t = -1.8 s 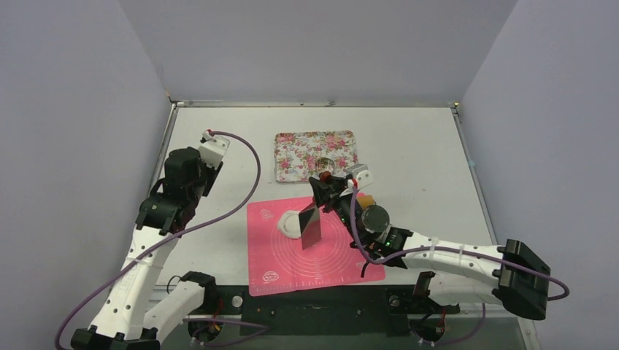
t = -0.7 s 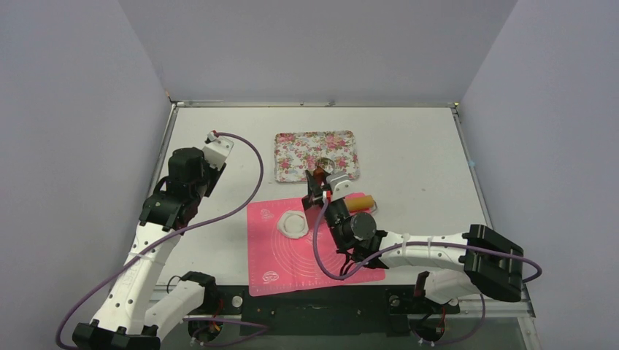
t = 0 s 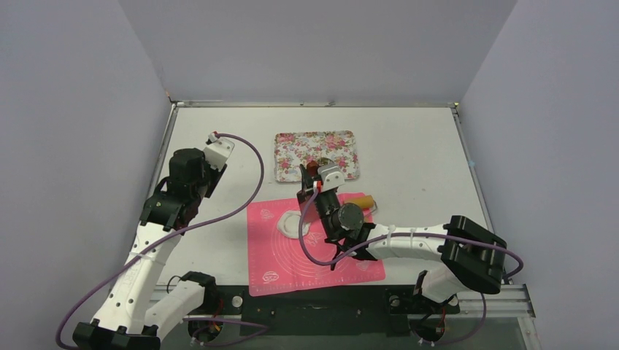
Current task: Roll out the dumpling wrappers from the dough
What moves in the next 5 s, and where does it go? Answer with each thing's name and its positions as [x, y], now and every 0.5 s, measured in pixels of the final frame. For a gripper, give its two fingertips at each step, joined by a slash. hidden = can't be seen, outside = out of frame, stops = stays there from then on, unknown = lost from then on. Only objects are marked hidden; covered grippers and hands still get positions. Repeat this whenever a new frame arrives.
metal spatula with wooden handle: [310, 195] [310, 195] [310, 195] [308, 196] [305, 196] [305, 196] [306, 200] [306, 203] [304, 208] [304, 213] [312, 212]
right gripper: [302, 166]/[318, 168] [302, 165]/[318, 167] [301, 165]/[317, 167] [298, 165]/[314, 167] [293, 165]/[310, 167] [293, 165]/[309, 167] [295, 174]/[311, 176] [295, 182]/[311, 181] [292, 190]/[309, 185] [293, 194]/[309, 188] [303, 190]/[318, 186]

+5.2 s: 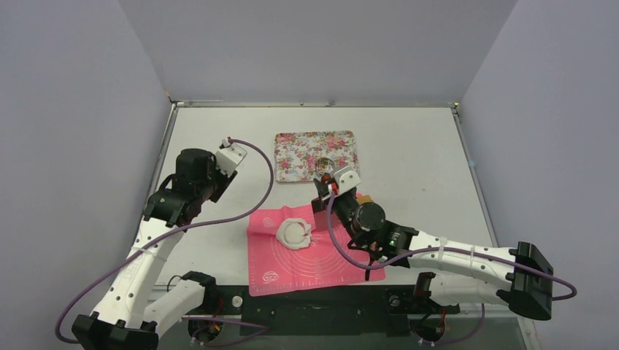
metal spatula with wooden handle: [322, 206] [318, 201] [314, 200] [311, 199] [307, 198] [308, 195] [312, 191] [316, 187] [326, 201] [337, 222] [336, 186]
left gripper: [215, 202]/[227, 188] [224, 210]/[239, 194] stops
right gripper: [315, 181]/[330, 181] [312, 173]/[327, 171] [307, 175]/[321, 173] [301, 173]/[315, 171] [295, 170]/[310, 168] [295, 165]/[310, 164] [300, 159]/[316, 159] [304, 153]/[321, 154] [305, 169]/[321, 167] [306, 193]/[320, 186] [329, 146]/[343, 144]

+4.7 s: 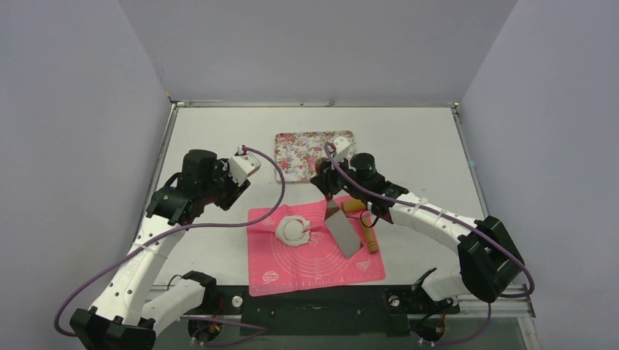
metal spatula with wooden handle: [339, 219] [334, 157] [335, 111] [336, 124] [338, 138] [339, 143] stops
left gripper: [225, 210]/[240, 194] [226, 210]/[241, 194] [227, 210]/[242, 195] [231, 210]/[245, 196] [234, 210]/[248, 196] [238, 210]/[251, 196] [241, 211]/[255, 196] [243, 213]/[255, 200] [241, 214]/[254, 201] stops
right gripper: [312, 181]/[326, 175] [345, 114]/[359, 116] [362, 89]/[366, 98] [363, 105]/[367, 115] [363, 121]/[367, 132] [364, 125]/[371, 137] [365, 125]/[376, 137] [340, 155]/[354, 160] [338, 162]/[352, 164] [360, 136]/[375, 132] [360, 135]/[380, 146]

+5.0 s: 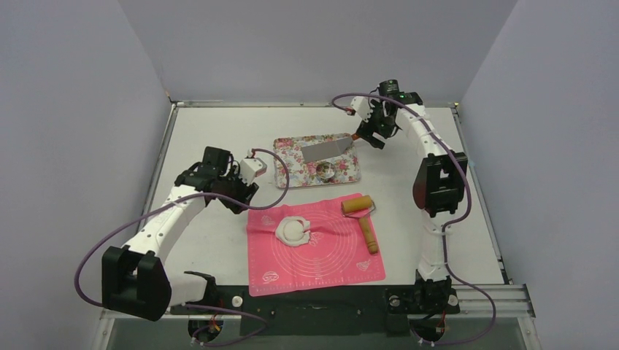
left gripper: [237, 214]/[250, 200] [238, 214]/[250, 200] [238, 214]/[250, 200] [240, 216]/[252, 203] [251, 226]/[267, 212] [252, 220]/[266, 210] [252, 213]/[260, 208] [249, 207]/[254, 204] stops
right gripper: [360, 135]/[380, 148] [350, 137]/[371, 144] [328, 157]/[341, 150] [332, 166]/[346, 159] [338, 167]/[353, 162] [342, 165]/[357, 161] [343, 165]/[358, 161] [346, 183]/[361, 179] [358, 203]/[374, 200] [339, 175]/[355, 172] [326, 163]/[341, 160]

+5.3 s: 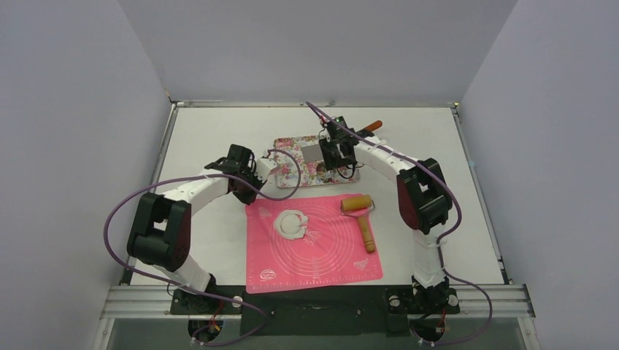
metal ring cutter: [325, 170] [326, 169] [326, 168] [307, 215] [302, 216] [304, 215] [306, 215] [310, 217] [310, 218] [307, 212] hidden
left gripper: [248, 204]/[252, 201] [247, 204]/[252, 201] [245, 204]/[252, 200] [234, 201]/[243, 192] [231, 201]/[240, 192] [240, 211]/[250, 202] [244, 215]/[254, 207] stops
right gripper: [328, 169]/[341, 165] [326, 171]/[339, 167] [325, 190]/[336, 186] [313, 216]/[323, 211] [304, 220]/[314, 213] [307, 218]/[317, 213] [309, 218]/[319, 213] [313, 220]/[323, 215] [313, 220]/[323, 214] [309, 215]/[319, 210] [306, 203]/[317, 198]

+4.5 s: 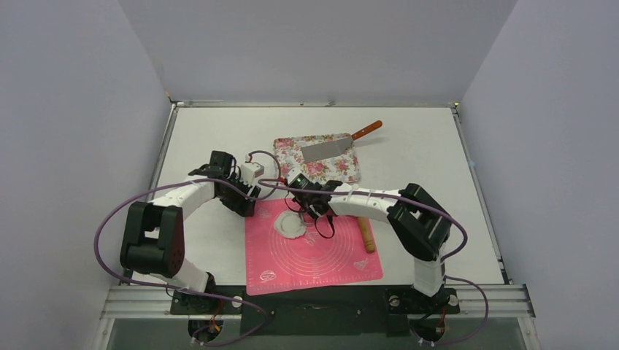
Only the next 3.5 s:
metal ring cutter: [307, 212] hidden hidden hidden hidden [315, 168] stops
right gripper: [309, 215]/[318, 210] [306, 202]/[316, 197] [307, 192]/[318, 187] [312, 182]/[325, 177] [318, 167]/[333, 163] [334, 143]/[351, 143] [376, 121]/[389, 135] [372, 124]/[381, 141]

